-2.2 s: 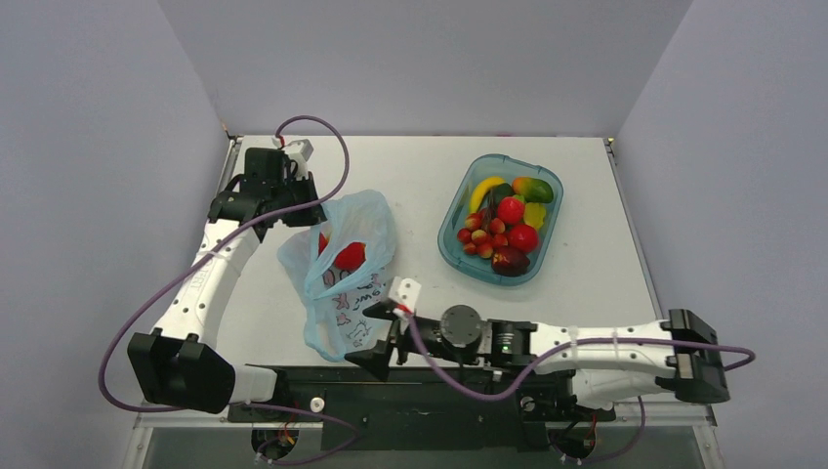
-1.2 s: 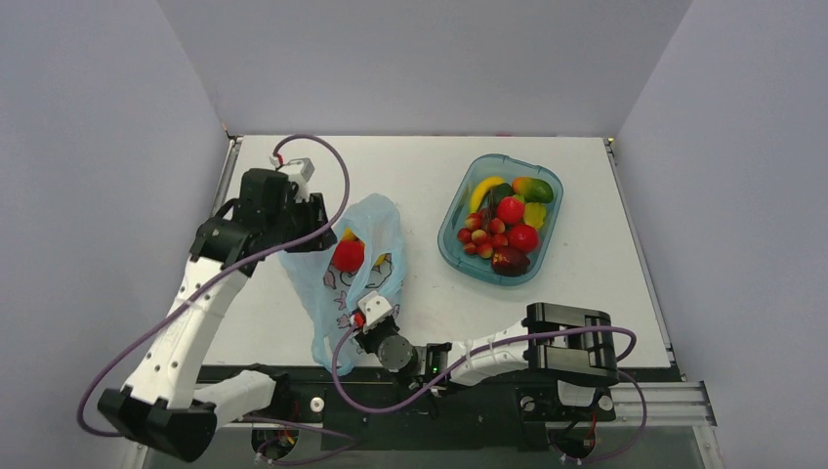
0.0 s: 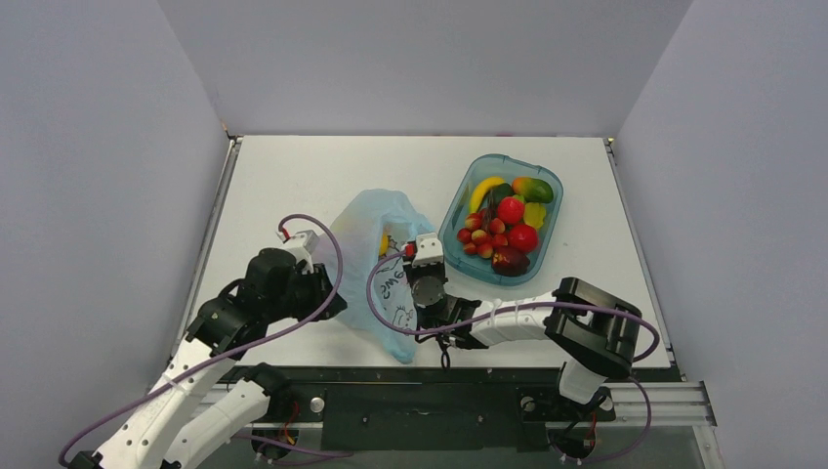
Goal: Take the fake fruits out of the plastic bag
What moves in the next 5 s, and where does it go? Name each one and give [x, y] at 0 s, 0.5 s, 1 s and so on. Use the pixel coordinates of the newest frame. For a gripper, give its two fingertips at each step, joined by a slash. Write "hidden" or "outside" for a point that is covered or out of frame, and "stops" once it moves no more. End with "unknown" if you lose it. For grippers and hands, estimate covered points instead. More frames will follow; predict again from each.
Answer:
light blue plastic bag: [382, 269] [380, 269] [375, 269] [371, 269] [367, 271] [364, 272] [357, 274] [349, 276] [342, 278] stops
small red fruit: hidden hidden [313, 254] hidden hidden hidden hidden hidden [290, 266] [288, 268] hidden
robot's left gripper: [338, 304]/[346, 303] [377, 313]/[393, 312] [376, 307]/[389, 306] [356, 306]/[358, 306] [353, 313]/[355, 313] [359, 313]/[361, 313] [351, 319]/[353, 319] [328, 328]/[330, 328] [333, 331]/[335, 331] [343, 330]/[346, 330] [320, 331]/[322, 331]
robot's right gripper: [414, 249]/[425, 247] [396, 259]/[421, 251] [398, 278]/[425, 266] [361, 294]/[389, 279] [352, 284]/[386, 266] [333, 267]/[367, 250] [334, 256]/[355, 247] [346, 254]/[350, 252] [320, 265]/[351, 248] [318, 258]/[343, 246] [335, 258]/[354, 245]

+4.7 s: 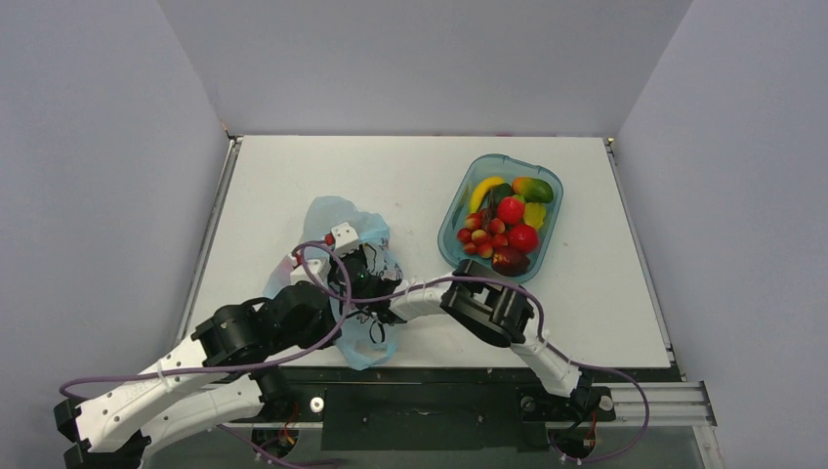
red apple: hidden [347, 266] [370, 289] [438, 272] [477, 250] hidden hidden [505, 174] stops
robot's left gripper: [338, 331]/[340, 331] [319, 331]/[321, 330] [320, 328]/[322, 328] [318, 325]/[320, 325] [319, 322]/[322, 322] [323, 322]/[326, 322] stops
robot's right gripper: [325, 256]/[342, 248] [336, 256]/[354, 243] [355, 297]/[367, 282] [409, 295]/[424, 277] [479, 244]/[505, 238] [503, 193]/[528, 197] [495, 172]/[519, 174] [489, 176]/[524, 179] [449, 243]/[482, 240] [421, 336]/[442, 319] [366, 311]/[380, 297]

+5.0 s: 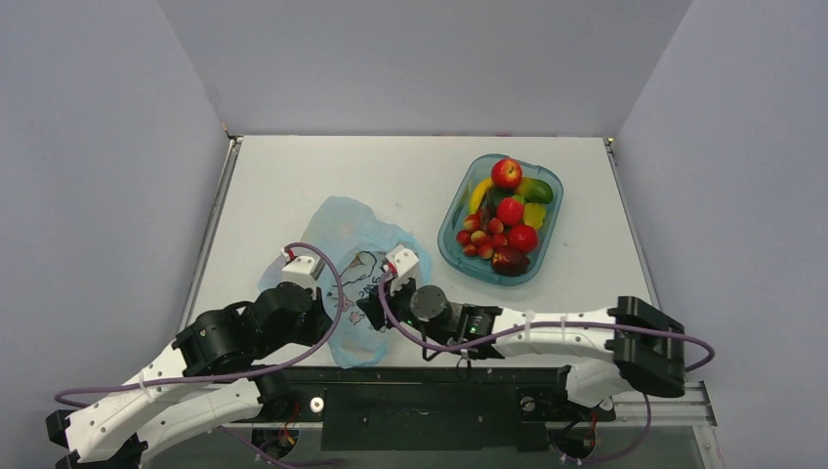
light blue plastic bag: [353, 277] [353, 280] [344, 280] [334, 281] [337, 284] [343, 282] stops
orange mango: hidden hidden hidden hidden hidden [360, 261] [384, 276] [446, 242] [491, 226] [489, 234] [480, 255]
robot's left gripper: [330, 321]/[332, 321] [338, 328]/[340, 328] [343, 333]/[344, 333] [344, 337]/[347, 338] [339, 343]/[341, 343] [335, 336]/[337, 336] [328, 312]/[330, 312] [320, 313]/[322, 314] [322, 314]/[325, 314] stops
robot's right gripper: [359, 300]/[373, 288] [341, 284]/[363, 271] [320, 259]/[356, 248] [333, 251]/[349, 246] [346, 256]/[362, 248] [356, 275]/[371, 265] [391, 299]/[405, 288] [464, 249]/[483, 244] [495, 243]/[513, 245] [484, 252]/[508, 255] [479, 245]/[514, 246]

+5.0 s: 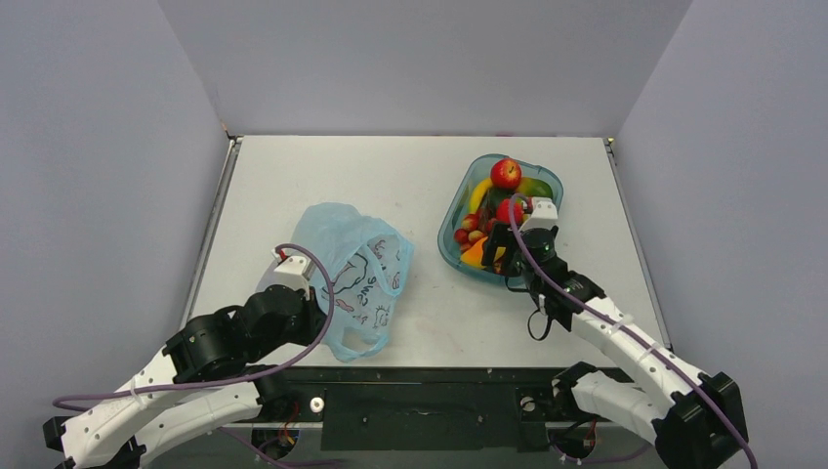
robot's left gripper: [327, 318]/[329, 318] [314, 317]/[334, 322] [297, 289]/[333, 288] [274, 256]/[289, 249] [288, 253]/[299, 249] [334, 258]/[340, 255] [342, 267]/[348, 265] [322, 263]/[341, 256] [287, 265]/[314, 252] [328, 321]/[347, 311] [319, 340]/[321, 339]
robot's right gripper: [484, 245]/[519, 247] [370, 290]/[399, 276] [337, 308]/[350, 302] [340, 293]/[350, 289] [337, 285]/[353, 281] [342, 277]/[366, 275] [342, 270]/[368, 272] [341, 268]/[359, 268] [347, 265]/[363, 264] [346, 265]/[363, 265] [339, 269]/[363, 266]

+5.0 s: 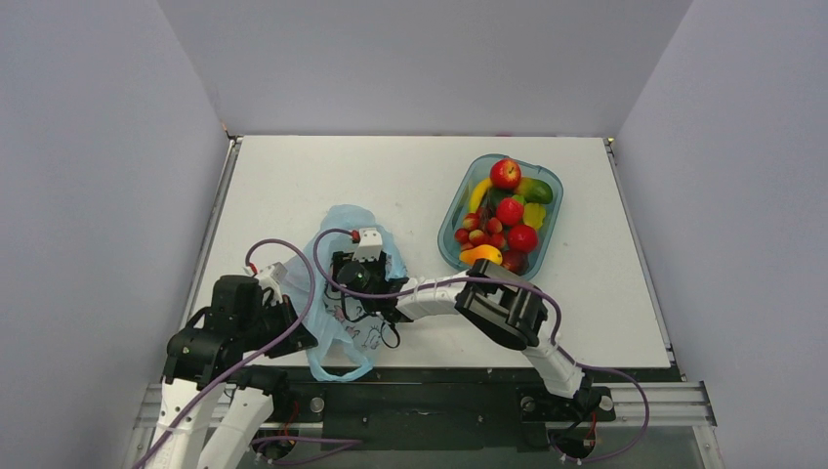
oblong yellow fruit: hidden hidden hidden hidden [402, 271] hidden [493, 227] stops
robot's left gripper: [315, 341]/[317, 340] [311, 346]/[313, 345] [316, 339]/[318, 338] [317, 329]/[319, 329] [317, 329]/[319, 329] [317, 331]/[319, 331] [318, 324]/[321, 323] [291, 312]/[314, 308] [281, 266]/[297, 261] [287, 256]/[299, 253] [312, 253]/[322, 250]
robot's right gripper: [338, 270]/[364, 267] [346, 269]/[364, 265] [341, 271]/[357, 265] [356, 305]/[369, 296] [426, 264]/[442, 257] [492, 220]/[510, 223] [484, 216]/[516, 219] [405, 253]/[431, 243] [361, 300]/[370, 295] [332, 301]/[348, 294] [320, 284]/[348, 274]

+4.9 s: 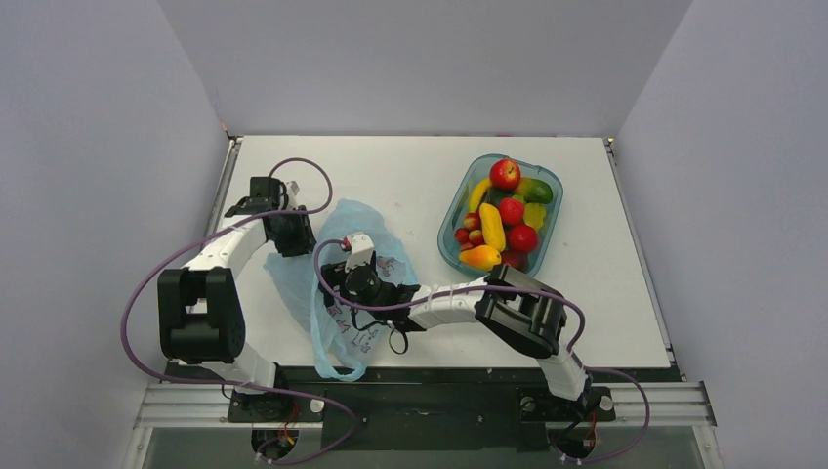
robot's left gripper: [308, 253]/[318, 250] [324, 255]/[332, 253] [330, 255]/[338, 253] [325, 258]/[336, 256] [313, 278]/[325, 276] [298, 265]/[314, 262] [275, 245]/[297, 240] [303, 262]/[322, 258] [309, 269]/[328, 266] [303, 255]/[322, 254] [277, 238]/[300, 244]
robot's right gripper: [319, 285]/[347, 275] [327, 275]/[357, 264] [333, 268]/[362, 256] [343, 272]/[367, 259] [345, 272]/[370, 257] [394, 285]/[418, 269] [484, 224]/[514, 223] [525, 203]/[552, 212] [523, 203]/[552, 211] [520, 200]/[556, 207] [529, 187]/[573, 195]

